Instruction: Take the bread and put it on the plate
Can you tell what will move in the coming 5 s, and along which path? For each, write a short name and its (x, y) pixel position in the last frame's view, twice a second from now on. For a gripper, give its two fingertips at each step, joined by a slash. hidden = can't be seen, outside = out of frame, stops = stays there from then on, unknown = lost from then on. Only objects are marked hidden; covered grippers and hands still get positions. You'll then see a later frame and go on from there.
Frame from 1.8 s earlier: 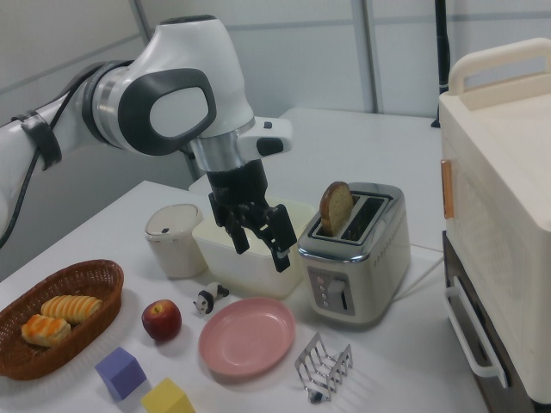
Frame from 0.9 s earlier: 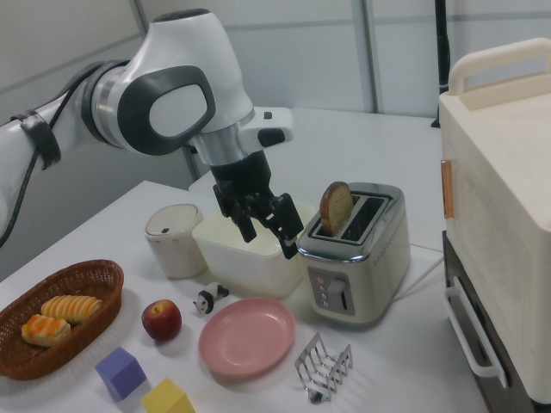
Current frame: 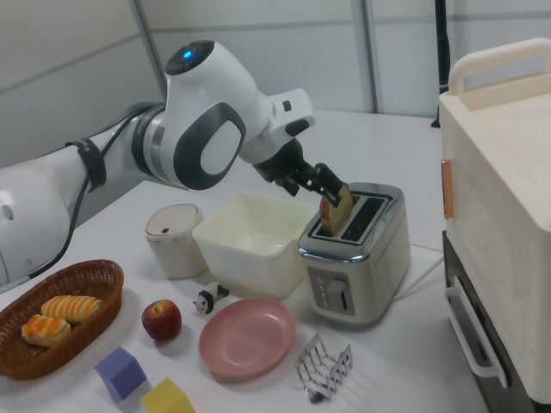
slice of bread: (338, 222) (338, 222) (338, 222) (338, 222) (338, 222) (338, 222) (339, 222) (340, 220) (339, 212) (331, 208) (299, 219)
gripper: (337, 202)/(299, 192) (339, 188)/(301, 184) (346, 193)/(310, 190) (346, 201)/(310, 198) (337, 206)/(302, 205) (346, 205)/(311, 204) (344, 205)/(321, 205) (336, 207)/(332, 207) (337, 201)/(334, 201) (326, 187)/(322, 187) (288, 166)/(284, 166)

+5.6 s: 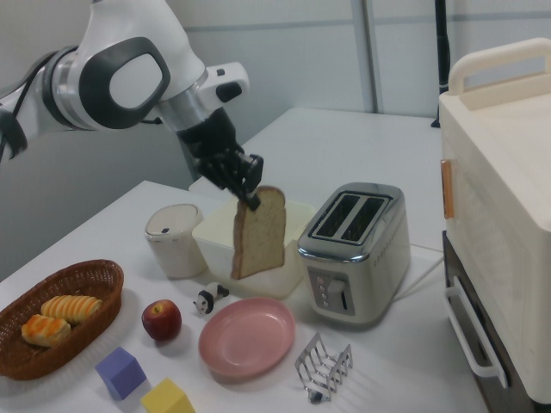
slice of bread: (259, 232) (235, 264) (232, 285) (234, 294) (235, 298) (234, 301) (253, 305) (268, 307) (274, 309) (271, 309) (267, 309)
gripper: (256, 207)/(252, 207) (233, 237)/(229, 236) (234, 259)/(230, 258) (236, 270)/(232, 270) (239, 277)/(235, 276) (235, 277)/(232, 276) (250, 285)/(246, 285) (270, 280)/(267, 280) (271, 284)/(268, 284) (261, 285)/(258, 285) (260, 285)/(257, 285)

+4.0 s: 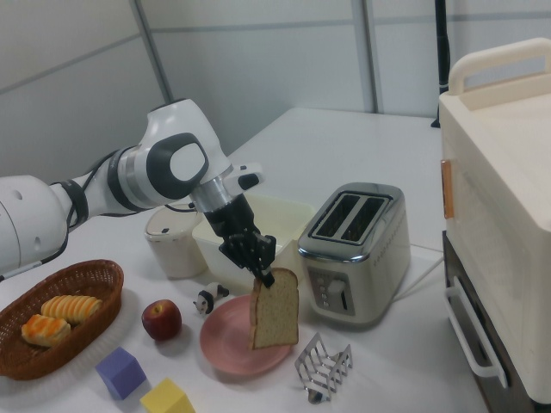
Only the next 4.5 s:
slice of bread: (275, 309) (271, 309) (267, 309) (261, 311) (256, 318) (254, 330) stops
gripper: (271, 284)/(268, 284) (261, 285)/(258, 285) (260, 285)/(257, 285) (267, 279)/(239, 279) (267, 268)/(235, 269) (253, 245)/(222, 245) (225, 230)/(196, 221) (251, 240)/(223, 220) (253, 241)/(222, 221) (251, 238)/(218, 220)

